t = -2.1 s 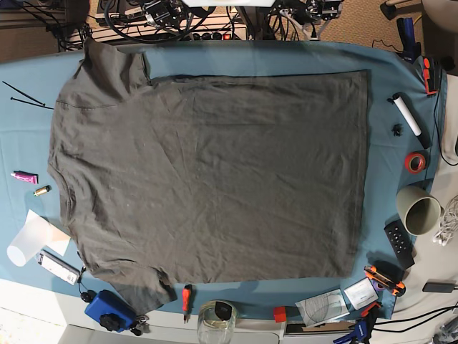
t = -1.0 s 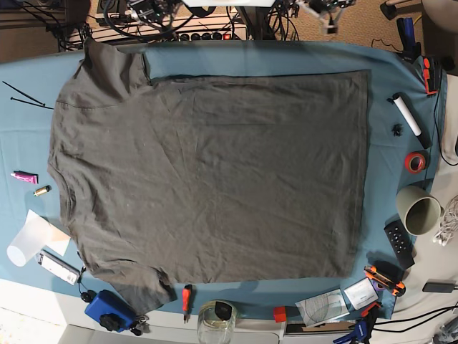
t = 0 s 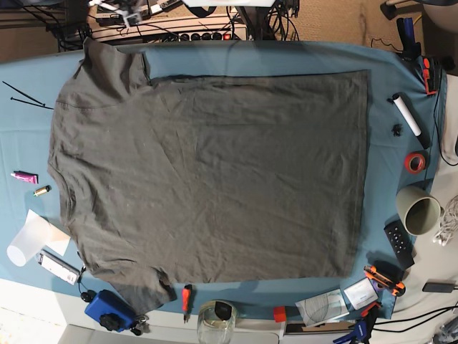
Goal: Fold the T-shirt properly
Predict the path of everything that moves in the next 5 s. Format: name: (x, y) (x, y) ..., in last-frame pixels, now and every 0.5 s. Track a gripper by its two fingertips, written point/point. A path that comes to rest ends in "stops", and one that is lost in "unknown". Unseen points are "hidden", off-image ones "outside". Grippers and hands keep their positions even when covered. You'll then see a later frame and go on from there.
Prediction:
robot's left gripper: outside outside outside outside outside outside (365, 2)/outside (376, 60)/(350, 54) (378, 89)/(352, 88) (369, 88)/(348, 93) (366, 90)/(350, 93)
robot's right gripper: outside outside (133, 29)/(123, 33) (96, 47)/(87, 49) (64, 66)/(56, 66) (57, 55)/(50, 54) (60, 55)/(49, 53) (59, 59)/(48, 58) (60, 57)/(49, 55) stops

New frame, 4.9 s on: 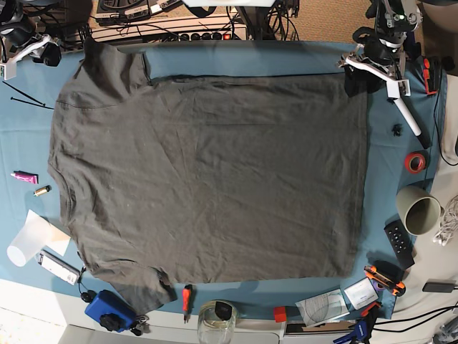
dark grey T-shirt: (203, 177) (203, 177) (203, 177) (203, 177) (203, 177) (203, 177) (198, 162) (208, 147) (208, 149) (205, 159) (205, 167)
robot's left gripper: (366, 89)/(349, 93) (365, 90)/(349, 93) (364, 90)/(349, 93) (364, 90)/(349, 93) (364, 90)/(349, 93) (352, 88)/(351, 89) (349, 72)/(348, 72) (371, 61)/(370, 61) (373, 67)/(372, 67) (384, 90)/(383, 90) (383, 94)/(382, 94)
robot's right gripper: (61, 56)/(50, 54) (70, 60)/(59, 59) (102, 55)/(90, 55) (93, 64)/(80, 63) (102, 65)/(93, 63) (101, 61)/(100, 61) (78, 41)/(77, 41) (81, 31)/(80, 31) (79, 53)/(78, 53) (72, 83)/(71, 83) (54, 100)/(53, 100)

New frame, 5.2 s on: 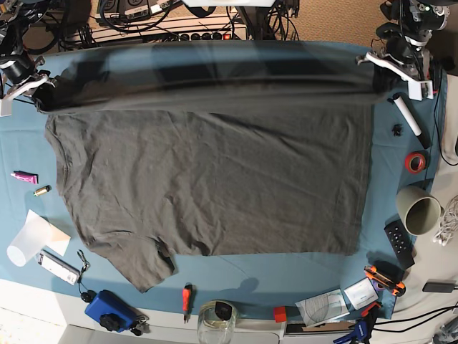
dark grey T-shirt: (205, 170) (204, 171) (209, 163) (210, 150) (208, 146) (207, 154) (207, 167) (207, 175) (207, 176) stops
robot's left gripper: (383, 92)/(382, 92) (368, 112)/(366, 112) (391, 89)/(390, 89) (388, 79)/(387, 79) (386, 64)/(385, 64) (385, 78)/(384, 78) (371, 104)/(370, 104) (373, 125)/(372, 126) (374, 141)/(373, 141) (364, 153)/(363, 153) (361, 164)/(360, 164)
robot's right gripper: (53, 101)/(52, 101) (65, 108)/(64, 107) (73, 94)/(72, 94) (57, 65)/(56, 65) (52, 56)/(52, 56) (58, 76)/(57, 76) (71, 106)/(70, 105) (67, 126)/(66, 126) (68, 140)/(67, 140) (81, 150)/(80, 149) (73, 166)/(72, 166)

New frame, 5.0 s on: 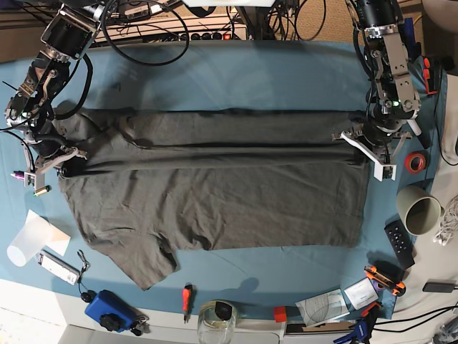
robot's left gripper: (361, 164)/(360, 164) (361, 169)/(360, 169) (364, 171)/(359, 171) (371, 178)/(357, 179) (371, 179)/(357, 180) (369, 157)/(351, 158) (368, 143)/(350, 144) (367, 143)/(350, 144) (367, 143)/(350, 144) (367, 143)/(350, 144) (364, 143)/(355, 143)
robot's right gripper: (73, 166)/(72, 166) (82, 162)/(81, 162) (88, 169)/(79, 166) (72, 185)/(64, 181) (59, 184)/(52, 180) (55, 171)/(47, 167) (67, 136)/(60, 132) (69, 136)/(62, 132) (46, 136)/(35, 131) (64, 129)/(53, 123) (78, 132)/(71, 129)

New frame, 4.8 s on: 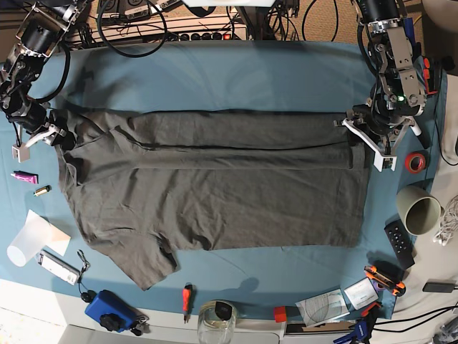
dark grey T-shirt: (207, 180) (207, 180) (203, 177) (200, 162) (198, 141) (197, 134) stops
robot's left gripper: (367, 143)/(350, 144) (358, 140)/(356, 141) (353, 137)/(351, 137) (355, 114)/(353, 114) (362, 96)/(360, 96) (361, 92)/(359, 91) (375, 101)/(358, 98) (387, 145)/(369, 143) stops
robot's right gripper: (79, 135)/(68, 130) (75, 130)/(74, 129) (62, 134)/(60, 134) (57, 112)/(56, 112) (43, 89)/(41, 88) (43, 86)/(42, 86) (31, 101)/(25, 97) (9, 145)/(3, 142) (29, 202)/(20, 199) (59, 210)/(50, 207) (74, 184)/(65, 181)

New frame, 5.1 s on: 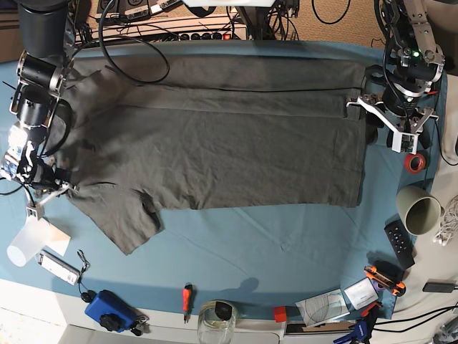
robot's right gripper: (72, 180)/(68, 178) (70, 169)/(68, 169) (73, 161)/(72, 161) (73, 139)/(72, 140) (75, 126)/(70, 129) (29, 180)/(20, 181) (58, 188)/(51, 186) (93, 192)/(84, 189) (94, 189)/(85, 185) (80, 182)/(71, 177) (102, 191)/(93, 186)

